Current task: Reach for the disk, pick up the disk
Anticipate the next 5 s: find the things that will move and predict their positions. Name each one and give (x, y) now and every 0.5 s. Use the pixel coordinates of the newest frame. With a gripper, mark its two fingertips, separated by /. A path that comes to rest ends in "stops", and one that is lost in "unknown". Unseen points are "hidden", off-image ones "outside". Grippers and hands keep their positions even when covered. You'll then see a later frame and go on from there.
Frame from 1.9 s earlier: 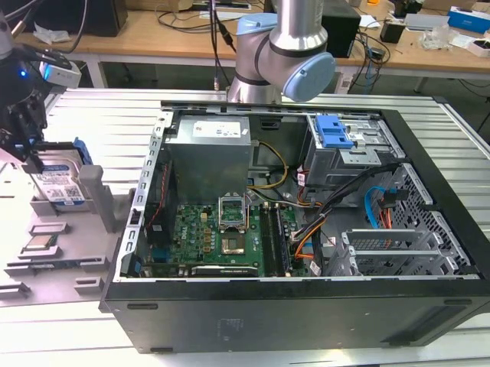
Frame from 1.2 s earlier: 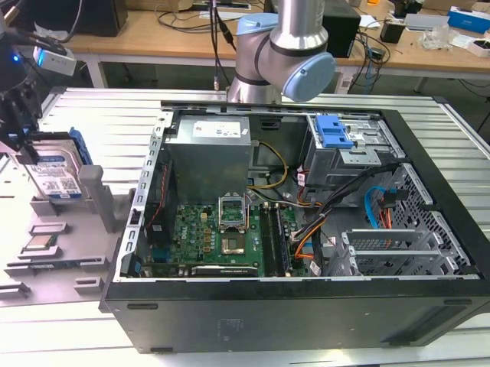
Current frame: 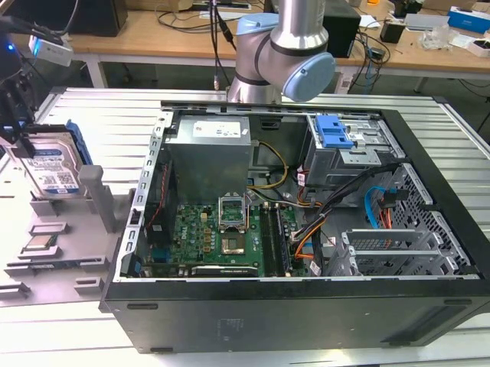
hard disk in blue caddy: (50, 164) (49, 161) (48, 159) (47, 158) (46, 156) (45, 155) (43, 152) (42, 150) (41, 148) (40, 146) (39, 144)
black two-finger gripper: (25, 156)/(28, 147) (24, 153)/(27, 144) (22, 151)/(26, 142) (21, 149)/(25, 140) (21, 147)/(24, 138) (20, 145)/(23, 136) (18, 143)/(21, 133) (16, 140)/(20, 131) (15, 138)/(19, 129) (14, 136)/(18, 127) (13, 134)/(17, 125)

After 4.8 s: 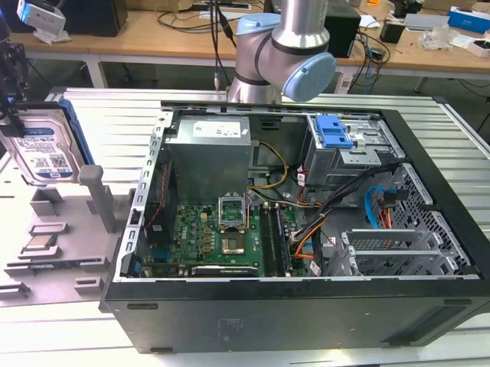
hard disk in blue caddy: (40, 145) (38, 142) (37, 139) (35, 136) (34, 133) (33, 131) (32, 129) (31, 126) (29, 123) (27, 117) (26, 114)
black two-finger gripper: (14, 135)/(18, 126) (12, 132)/(16, 123) (10, 129)/(14, 120) (8, 125)/(12, 116) (6, 122)/(10, 113) (5, 120)/(9, 111) (3, 117)/(7, 108) (2, 115)/(6, 105) (1, 111)/(4, 102) (0, 105)/(2, 95) outside

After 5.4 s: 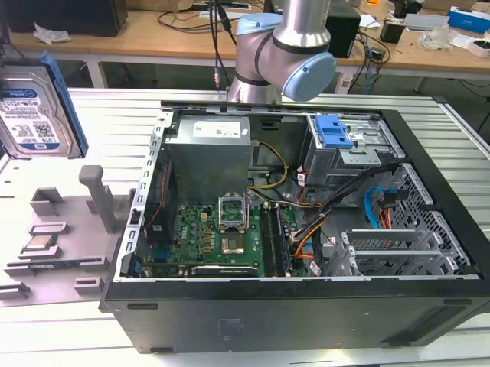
hard disk in blue caddy: (24, 111) (22, 107) (20, 102) (18, 98) (15, 90) (12, 83) (9, 76) (7, 69) (5, 65) (6, 63) (16, 63)

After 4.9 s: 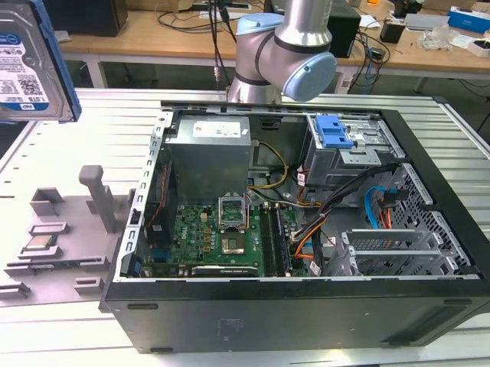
hard disk in blue caddy: (11, 63) (35, 63) (58, 64) (77, 65) (95, 65) (113, 65) (132, 65) (150, 66) (169, 66) (188, 67) (205, 67)
black two-finger gripper: outside outside (23, 44)/(29, 36) (45, 45)/(50, 38) (65, 46)/(70, 38) (86, 47)/(91, 39) (106, 47)/(110, 40) (126, 48)/(129, 40) (146, 49)/(149, 41) (166, 49)/(168, 42) (185, 50)/(186, 42)

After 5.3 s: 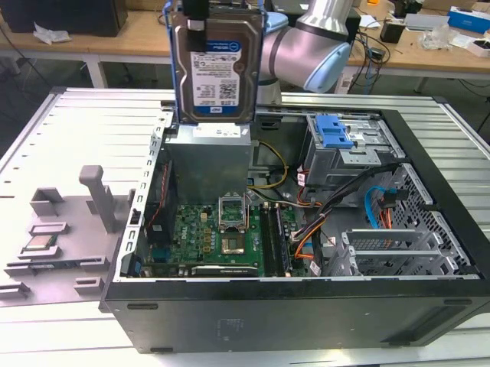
hard disk in blue caddy: (216, 67) (231, 67) (247, 68) (262, 68) (278, 68) (299, 69) (313, 69) (326, 70) (341, 70) (357, 70) (372, 71)
black two-finger gripper: (197, 50)/(198, 43) (213, 51)/(214, 43) (230, 51)/(230, 44) (246, 52)/(246, 44) (264, 52)/(263, 45) (286, 53)/(285, 46) (302, 54)/(300, 46) (316, 54)/(313, 47) (333, 55)/(329, 48) (349, 56)/(345, 48) (365, 57)/(361, 49)

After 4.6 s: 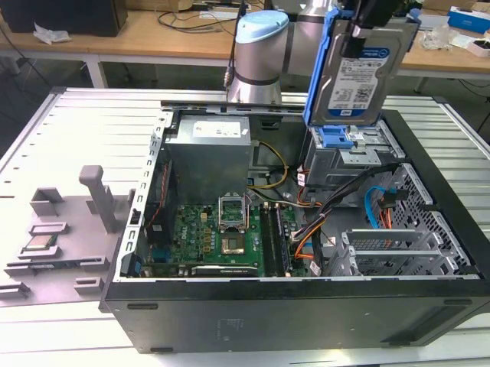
hard disk in blue caddy: (360, 70) (375, 71) (389, 71) (401, 72) (413, 72) (425, 73) (440, 73) (446, 75) (448, 76) (457, 87) (467, 98)
black two-finger gripper: (352, 56)/(348, 48) (368, 57)/(364, 49) (383, 58)/(378, 50) (396, 58)/(391, 51) (410, 59)/(404, 51) (422, 60)/(417, 52) (439, 60)/(432, 53) (444, 62)/(438, 55) (446, 64)/(440, 57) (457, 75)/(450, 66) (468, 86)/(461, 77)

